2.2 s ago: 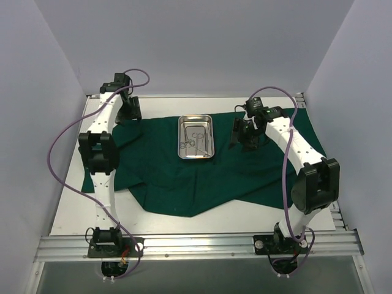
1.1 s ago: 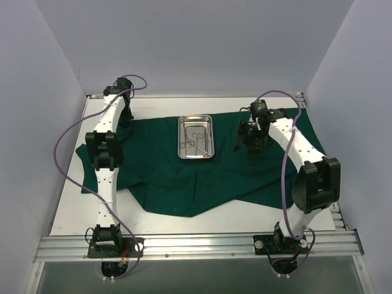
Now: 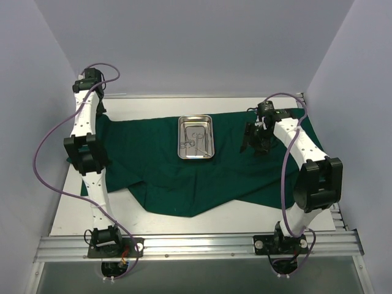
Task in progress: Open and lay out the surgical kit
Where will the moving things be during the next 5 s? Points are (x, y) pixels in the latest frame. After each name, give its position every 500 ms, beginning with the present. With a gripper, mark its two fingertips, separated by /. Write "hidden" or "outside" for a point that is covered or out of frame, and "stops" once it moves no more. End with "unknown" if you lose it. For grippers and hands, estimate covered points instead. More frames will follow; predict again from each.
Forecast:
steel instrument tray: (196, 137) (196, 137) (196, 137) (196, 137) (196, 137) (196, 137) (196, 136) (195, 132) (195, 127) stops
steel surgical scissors: (197, 142) (197, 142) (197, 142) (197, 142) (197, 142) (197, 142) (197, 141) (196, 137) (196, 132) stops
steel ring-handled forceps: (198, 148) (198, 148) (198, 148) (198, 148) (198, 148) (198, 148) (197, 147) (196, 143) (196, 138) stops
left gripper: (104, 114)/(100, 115) (115, 131)/(107, 135) (121, 150)/(114, 155) (107, 164)/(102, 167) (92, 168)/(87, 170) (116, 140)/(108, 142) (128, 140)/(124, 142) (127, 134)/(124, 136) (126, 135)/(122, 137) (133, 136)/(125, 140) (138, 135)/(129, 140)
right gripper: (240, 153)/(255, 156) (237, 149)/(252, 153) (235, 151)/(250, 155) (235, 153)/(249, 157) (235, 151)/(248, 155) (238, 142)/(245, 145) (236, 144)/(239, 146) (236, 138)/(239, 140) (249, 124)/(255, 127) (269, 146)/(277, 151) (286, 168)/(294, 173)

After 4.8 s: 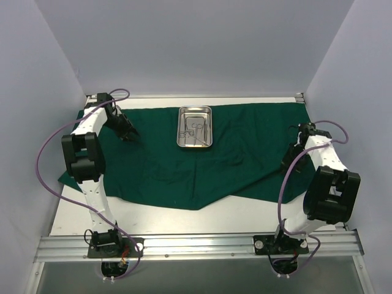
green surgical drape: (195, 154) (196, 155) (198, 156) (198, 156) (198, 156) (197, 158) (193, 163) (192, 165) (192, 165) (192, 162) (192, 161)
left gripper: (139, 136)/(129, 141) (137, 134)/(127, 140) (135, 133)/(126, 138) (127, 140)/(117, 145) (115, 160)/(106, 164) (114, 173)/(110, 175) (105, 179)/(101, 181) (105, 161)/(98, 164) (118, 144)/(113, 146) (123, 133)/(119, 135) (122, 133)/(118, 135)
right gripper: (281, 167)/(290, 171) (295, 170)/(302, 175) (310, 174)/(313, 178) (269, 144)/(277, 148) (231, 146)/(236, 147) (228, 146)/(233, 147) (227, 148)/(232, 148) (229, 148)/(234, 148) (238, 146)/(242, 147) (241, 145)/(244, 147) (245, 142)/(248, 144)

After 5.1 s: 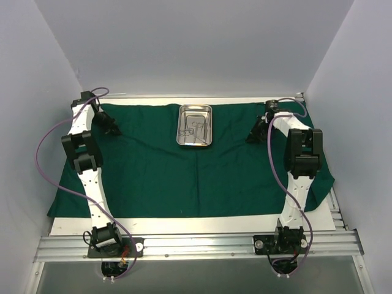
left gripper: (121, 133)/(118, 135) (140, 130)/(136, 132) (162, 127)/(158, 129) (162, 123)/(159, 126) (150, 123)/(144, 127) (145, 133)/(137, 137) (143, 140)/(134, 144) (141, 136)/(132, 140) (140, 134)/(131, 139) (139, 135)/(129, 140) (138, 138)/(128, 143)
right gripper: (246, 141)/(249, 143) (247, 131)/(251, 134) (247, 127)/(251, 129) (254, 123)/(258, 125) (261, 121)/(267, 123) (284, 144)/(290, 147) (302, 169)/(307, 173) (307, 179)/(310, 182) (312, 175)/(316, 179) (312, 172)/(316, 177) (307, 171)/(311, 175)

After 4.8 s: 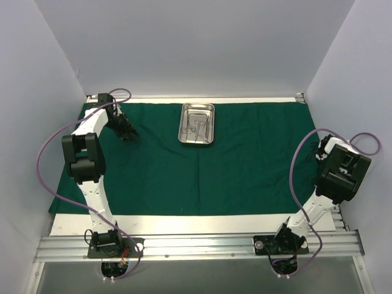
left gripper: (139, 135)/(130, 140) (135, 143)/(126, 148) (123, 154)/(120, 155) (115, 163)/(112, 165) (119, 139)/(106, 146) (147, 125)/(128, 134) (150, 130)/(129, 137) (151, 132)/(131, 139) (152, 132)/(133, 138) stops
right gripper: (316, 178)/(319, 181) (289, 158)/(296, 163) (233, 145)/(237, 146) (234, 146)/(238, 148) (226, 128)/(238, 129) (208, 126)/(222, 126) (209, 127)/(221, 127) (210, 127)/(219, 128) (211, 128)/(216, 128) stops

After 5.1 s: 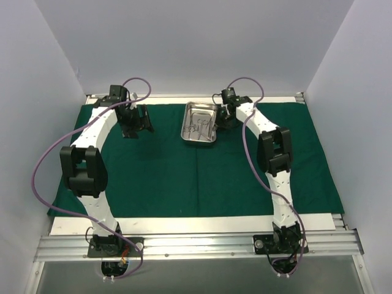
steel instrument tray: (200, 123) (220, 122) (264, 134) (274, 152) (280, 155) stops
steel surgical scissors: (201, 128) (222, 127) (265, 140) (273, 157) (277, 159) stops
steel ring-handled forceps: (200, 133) (219, 132) (261, 144) (271, 162) (276, 164) stops
left gripper: (154, 132)/(135, 138) (155, 132)/(137, 139) (156, 134)/(139, 141) (158, 135)/(141, 143) (159, 136)/(143, 145) (160, 135)/(144, 144) (161, 134)/(145, 143) (162, 133)/(146, 143) (163, 131)/(146, 140) (164, 132)/(148, 141) (165, 131)/(149, 139)
right gripper: (214, 127)/(218, 128) (236, 129)/(239, 130) (277, 144)/(280, 146) (285, 160)/(289, 163) (287, 160)/(296, 165) (285, 137)/(296, 143) (271, 145)/(279, 149) (266, 152)/(273, 155) (265, 157)/(271, 160) (265, 152)/(272, 155) (266, 157)/(273, 160)

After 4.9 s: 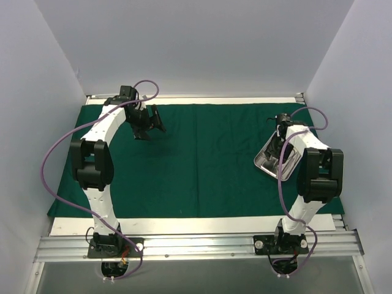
steel surgical scissors: (277, 159) (277, 159) (282, 157) (278, 151) (234, 145) (201, 154) (198, 162) (197, 162) (195, 156) (188, 136) (177, 110)
left gripper: (165, 131)/(149, 140) (165, 129)/(149, 138) (173, 133)/(156, 141) (184, 132)/(169, 140) (193, 134)/(179, 141) (186, 140)/(175, 147) (189, 150)/(181, 157) (191, 152)/(185, 158) (191, 150)/(187, 154) (183, 133)/(180, 136) (172, 108)/(169, 112)
right gripper: (266, 156)/(273, 159) (268, 162)/(273, 164) (279, 160)/(283, 162) (275, 156)/(278, 157) (235, 154)/(239, 154) (207, 164)/(210, 163) (204, 171)/(208, 170) (203, 172)/(207, 171) (202, 172)/(210, 169) (199, 148)/(210, 151) (197, 108)/(205, 123)

